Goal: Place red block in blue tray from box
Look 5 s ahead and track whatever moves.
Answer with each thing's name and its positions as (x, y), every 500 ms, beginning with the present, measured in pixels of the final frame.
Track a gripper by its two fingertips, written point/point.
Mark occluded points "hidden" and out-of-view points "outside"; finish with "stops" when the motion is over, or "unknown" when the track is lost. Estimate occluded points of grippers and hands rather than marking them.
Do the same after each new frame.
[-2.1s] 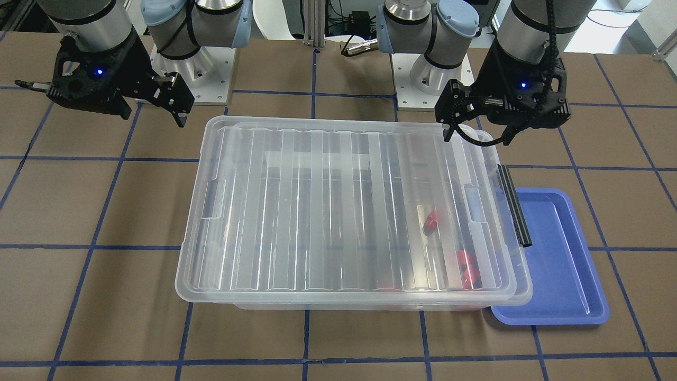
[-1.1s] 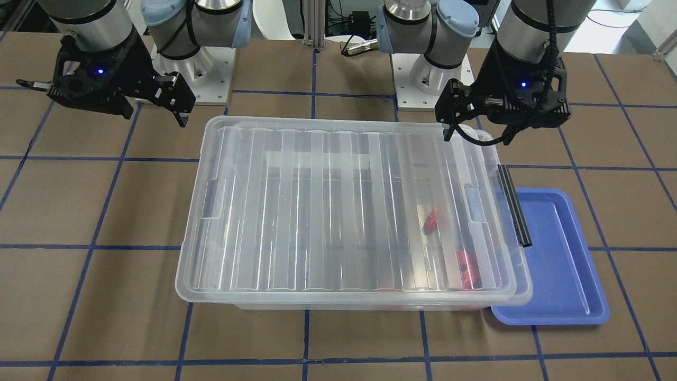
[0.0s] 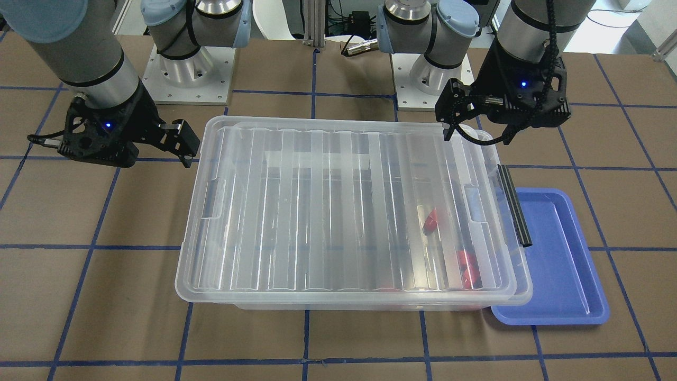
clear plastic lid: (346, 206) (346, 206) (346, 206) (346, 206) (346, 206) (346, 206) (346, 206) (337, 206) (322, 206) (306, 206) (290, 205)
robot's right gripper: (187, 163)/(138, 156) (193, 180)/(145, 173) (196, 191)/(150, 184) (199, 197)/(153, 190) (203, 202)/(159, 196) (204, 209)/(159, 203) (200, 211)/(156, 206) (192, 213)/(147, 207) (175, 214)/(130, 209) (160, 215)/(113, 211) (137, 216)/(90, 212)

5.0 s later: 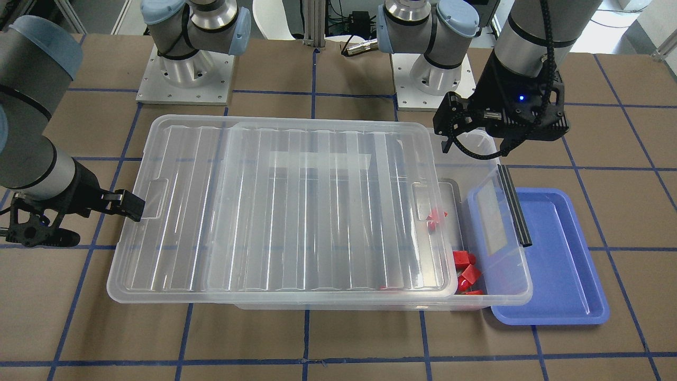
clear plastic lid: (290, 205) (273, 205) (260, 204) (249, 203) stops
red block: (434, 219) (434, 219) (434, 219) (434, 219) (434, 219) (434, 219) (434, 219) (434, 219) (434, 219) (435, 218) (447, 202)
robot's left gripper: (499, 153)/(446, 150) (482, 177)/(433, 174) (467, 207)/(422, 201) (461, 201)/(421, 189) (453, 191)/(417, 175) (449, 197)/(414, 180) (452, 206)/(418, 188) (449, 213)/(416, 196) (450, 220)/(417, 205) (442, 222)/(424, 213) (444, 221)/(431, 215)
robot's right gripper: (137, 216)/(90, 212) (116, 215)/(68, 212) (106, 215)/(58, 212) (93, 215)/(45, 213) (90, 215)/(42, 213) (88, 213)/(38, 211) (78, 196)/(26, 194) (70, 143)/(12, 139) (85, 129)/(30, 126) (90, 132)/(35, 130) (90, 133)/(36, 131)

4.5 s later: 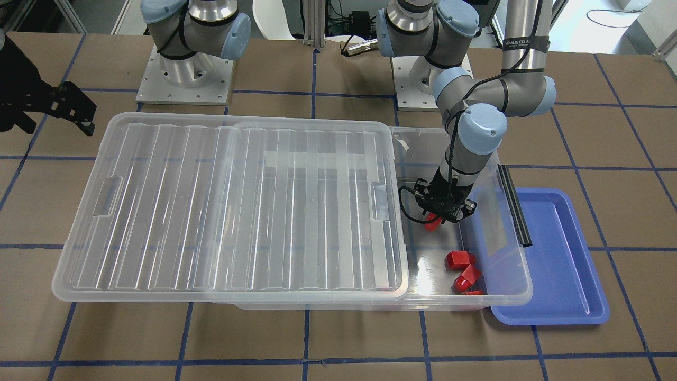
red block: (434, 219) (446, 203) (459, 188) (487, 189) (531, 208) (560, 228) (543, 248) stops
robot's left gripper: (443, 222)/(423, 212) (443, 222)/(430, 216) (456, 201)/(441, 196) (509, 172)/(491, 169) (573, 187)/(558, 185) (563, 229)/(550, 227) (551, 245)/(538, 243) (582, 229)/(549, 225) (579, 165)/(531, 161) (501, 147)/(448, 145) (486, 149)/(435, 145)
robot's right gripper: (90, 132)/(35, 129) (90, 133)/(36, 131) (90, 134)/(36, 131) (90, 135)/(36, 132) (84, 143)/(31, 141) (68, 155)/(14, 153) (63, 182)/(8, 182) (66, 194)/(12, 196) (62, 198)/(10, 199) (65, 199)/(15, 200) (71, 203)/(22, 204)

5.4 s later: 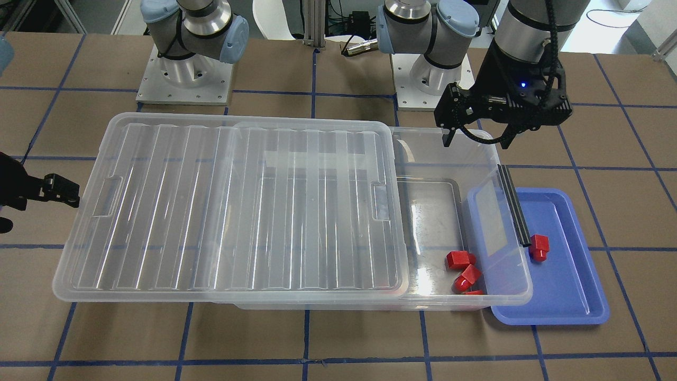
clear plastic lid: (244, 203) (250, 203) (261, 204) (281, 205) (304, 205) (327, 205) (340, 206) (347, 206) stops
robot's right gripper: (75, 202)/(25, 204) (81, 203)/(32, 205) (98, 205)/(49, 206) (116, 207)/(68, 206) (144, 209)/(97, 205) (171, 210)/(126, 203) (187, 210)/(143, 202) (191, 211)/(146, 203) (179, 207)/(131, 198) (171, 151)/(118, 144) (170, 129)/(117, 121)

